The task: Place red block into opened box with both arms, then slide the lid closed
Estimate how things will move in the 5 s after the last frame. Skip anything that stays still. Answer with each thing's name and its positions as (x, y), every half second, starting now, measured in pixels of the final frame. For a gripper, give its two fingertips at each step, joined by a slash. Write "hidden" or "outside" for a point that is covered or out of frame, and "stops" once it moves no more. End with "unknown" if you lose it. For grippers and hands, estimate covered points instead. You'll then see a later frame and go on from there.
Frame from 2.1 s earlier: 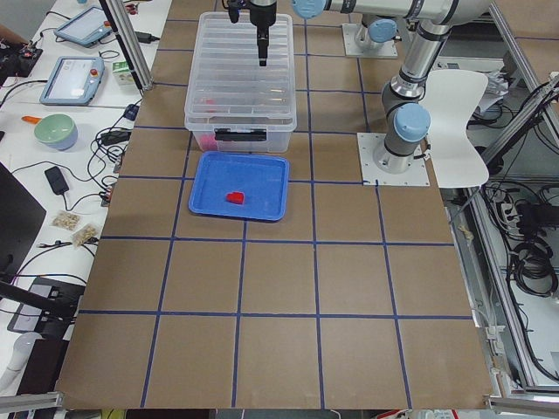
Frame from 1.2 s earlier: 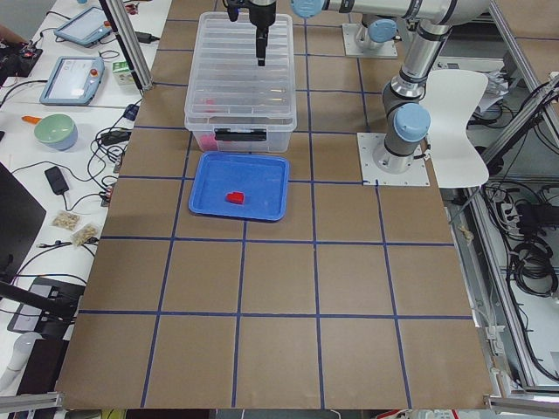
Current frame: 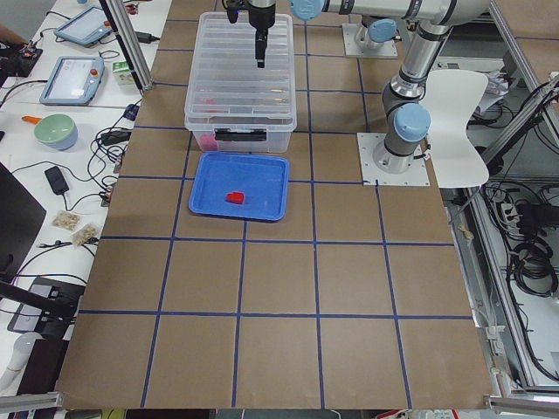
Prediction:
clear ribbed plastic lid: (242, 65) (242, 64) (242, 63) (242, 59) (242, 52) (243, 44) (243, 40) (243, 36) (243, 33) stops
robot's left gripper: (260, 68)/(263, 51) (260, 69)/(262, 52) (258, 68)/(261, 51) (258, 69)/(260, 52) (257, 69)/(259, 52) (253, 79)/(256, 62) (235, 132)/(241, 111) (221, 172)/(229, 151) (221, 194)/(228, 173) (225, 200)/(231, 179) (229, 202)/(235, 182)
robot's right gripper: (255, 14)/(256, 4) (251, 20)/(253, 9) (248, 22)/(250, 11) (247, 17)/(249, 7) (246, 11)/(250, 0) (246, 6)/outside (247, 1)/outside outside outside outside outside

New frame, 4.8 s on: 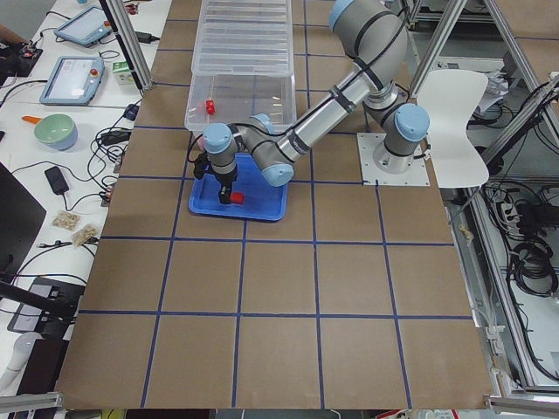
red block: (235, 198) (235, 197) (233, 187) (226, 161) (226, 129) (237, 106) (250, 115) hidden hidden hidden hidden
robot's left gripper: (228, 201)/(234, 181) (231, 204)/(236, 185) (234, 199)/(236, 192) (229, 184)/(232, 176) (219, 129)/(222, 121) (237, 106)/(239, 100) (251, 120)/(252, 113) (257, 128)/(257, 122) (256, 132)/(256, 123) (249, 119)/(250, 102) (252, 89)/(253, 72)

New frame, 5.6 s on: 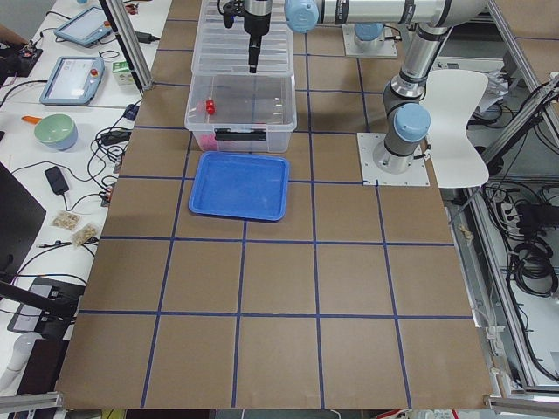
clear ribbed plastic lid: (244, 29) (244, 29) (244, 29) (244, 30) (243, 34) (243, 39) (243, 48) (243, 55) (243, 60) (242, 63) (242, 65)
robot's left gripper: (253, 73)/(256, 57) (253, 73)/(255, 56) (260, 72)/(261, 54) (264, 71)/(265, 54) stops
robot's right gripper: outside outside outside outside outside outside (250, 2)/outside (249, 9)/outside (249, 14)/(251, 2) (249, 16)/(252, 4) (249, 2)/outside

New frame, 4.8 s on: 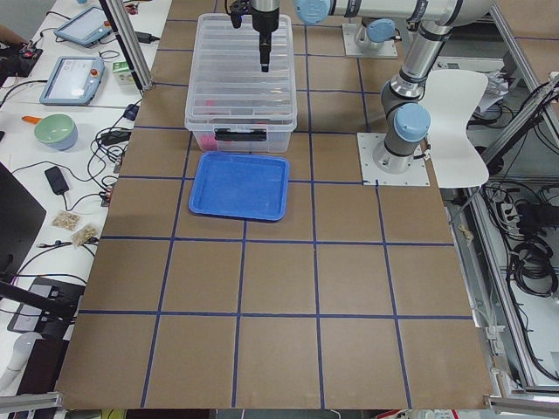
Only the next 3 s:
robot's right gripper: (248, 9)/outside outside outside stops

